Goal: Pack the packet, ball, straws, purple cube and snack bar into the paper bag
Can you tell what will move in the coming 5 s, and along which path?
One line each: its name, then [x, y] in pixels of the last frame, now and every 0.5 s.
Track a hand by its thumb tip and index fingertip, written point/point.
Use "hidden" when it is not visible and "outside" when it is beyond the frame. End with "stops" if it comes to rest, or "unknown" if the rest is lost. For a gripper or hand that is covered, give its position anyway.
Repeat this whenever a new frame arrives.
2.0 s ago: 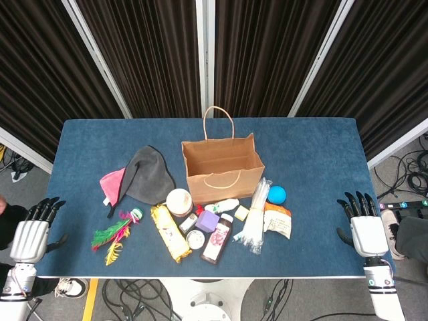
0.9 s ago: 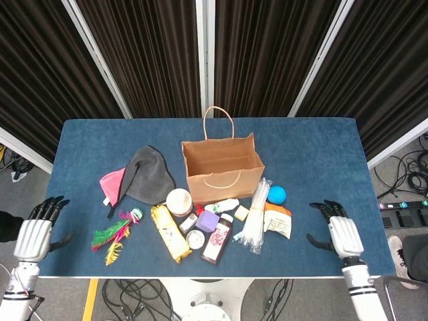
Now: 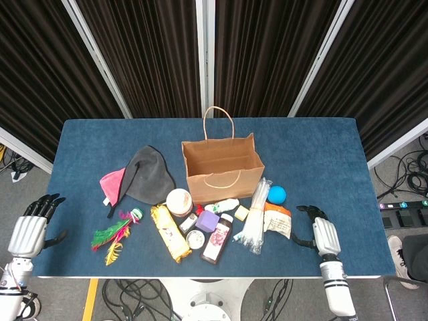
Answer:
orange and white packet: [278, 220] [278, 219] [276, 219] [279, 222] [282, 206] [248, 159] [226, 156] hidden hidden hidden hidden
right robot hand: [292, 234]/[297, 207] [284, 233]/[288, 207] [281, 230]/[284, 208] [286, 227]/[288, 213] [291, 212]/[293, 199] [259, 164]/[260, 148] [231, 154]/[231, 129] [231, 147]/[241, 113] [302, 189]/[304, 160] [296, 207]/[298, 181] [283, 209]/[285, 183]

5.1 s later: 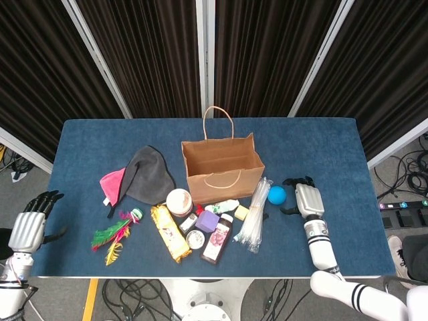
blue ball: [277, 195] [277, 195] [277, 195] [279, 188] [281, 172] [250, 150] [233, 159] [227, 172] stops
left robot hand: [66, 228]/[64, 195] [65, 227]/[63, 194] [65, 226]/[63, 194] [67, 226]/[64, 194] [69, 227]/[66, 193] [70, 226]/[67, 192] [70, 225]/[68, 192] [72, 225]/[70, 192] [75, 225]/[73, 191] [73, 224]/[71, 191] [70, 222]/[68, 189]
right robot hand: [281, 209]/[283, 183] [275, 208]/[277, 183] [272, 205]/[274, 183] [274, 199]/[276, 176] [276, 184]/[278, 160] [247, 163]/[246, 136] [244, 163]/[243, 131] [265, 174]/[263, 137] [292, 221]/[278, 191] [281, 231]/[260, 209] [264, 231]/[243, 217]

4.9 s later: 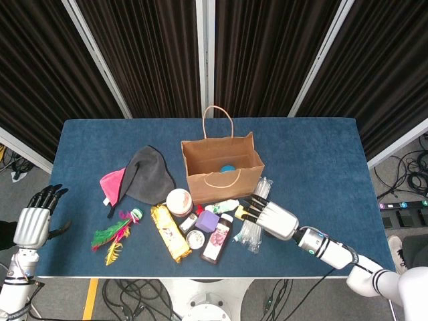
blue ball: [227, 172] [227, 172] [227, 172] [227, 172] [227, 172] hidden [227, 172] [230, 172] [232, 171] hidden [236, 171]
bundle of clear straws: [255, 217] [255, 217] [257, 215] [268, 201] [259, 177] [212, 164] [217, 150] [211, 159] [203, 167] stops
right robot hand: [265, 231]/[242, 217] [263, 230]/[245, 217] [266, 231]/[248, 218] [275, 225]/[259, 209] [265, 203]/[258, 180] [223, 185]/[220, 159] [219, 161]/[224, 142] [217, 165]/[224, 128] [204, 186]/[204, 131] [205, 226]/[188, 182] [227, 244]/[203, 218]

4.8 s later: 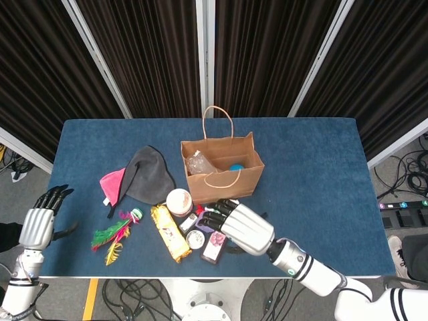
purple cube: [207, 221] [207, 221] [207, 221] [207, 221] [207, 221] [205, 220] [196, 222] [186, 213] [222, 155] [240, 146] hidden
left robot hand: [77, 223]/[74, 190] [72, 223]/[68, 190] [69, 223]/[65, 190] [65, 222]/[61, 189] [62, 221]/[57, 188] [62, 220]/[57, 187] [66, 220]/[60, 187] [70, 220]/[65, 187] [73, 221]/[70, 187] stops
right robot hand: [225, 249]/[200, 221] [231, 238]/[209, 213] [226, 236]/[206, 212] [221, 235]/[203, 210] [215, 232]/[199, 210] [212, 231]/[196, 212] [202, 236]/[185, 218] [191, 231]/[177, 214] [222, 175]/[215, 154] [239, 162]/[235, 139] [238, 164]/[236, 128]

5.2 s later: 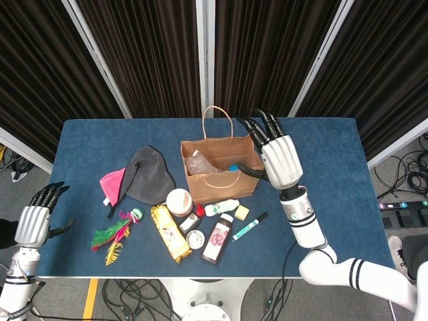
left robot hand: [74, 219]/[70, 187] [82, 223]/[82, 189] [97, 239]/[104, 206] [122, 250]/[141, 225] [136, 255]/[163, 241] [155, 243]/[179, 233] [161, 243]/[184, 233] [162, 241]/[184, 231] [161, 240]/[182, 230] [158, 242]/[179, 231] [154, 242]/[175, 229]
right robot hand: [237, 164]/[237, 118] [310, 159]/[334, 112] [330, 193]/[341, 152] [342, 205]/[348, 167] [352, 199]/[360, 162] [355, 197]/[364, 161] [359, 196]/[368, 160] [360, 195]/[369, 160] [358, 196]/[368, 161] stops

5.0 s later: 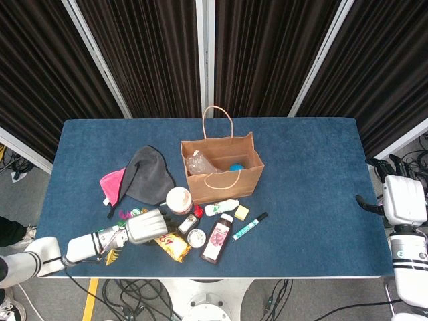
gold-wrapped snack bar: [164, 236] [146, 213] [123, 168] [124, 131] [141, 117] [156, 105] [181, 112] [201, 121] [215, 135] [221, 152] [221, 162]
left robot hand: [154, 242]/[175, 229] [137, 222]/[159, 205] [120, 177]/[140, 161] [123, 144]/[134, 119] [143, 132]/[138, 101] [160, 123]/[143, 91] [182, 126]/[169, 98] [201, 133]/[189, 108] [214, 144]/[205, 117] [211, 148]/[206, 113] [200, 140]/[194, 103]
right robot hand: [356, 196]/[366, 160] [357, 195]/[366, 159] [358, 195]/[370, 159] [363, 197]/[374, 163] [361, 200]/[370, 170] [364, 202]/[370, 177] [365, 205]/[370, 180] [367, 205]/[373, 179] stops

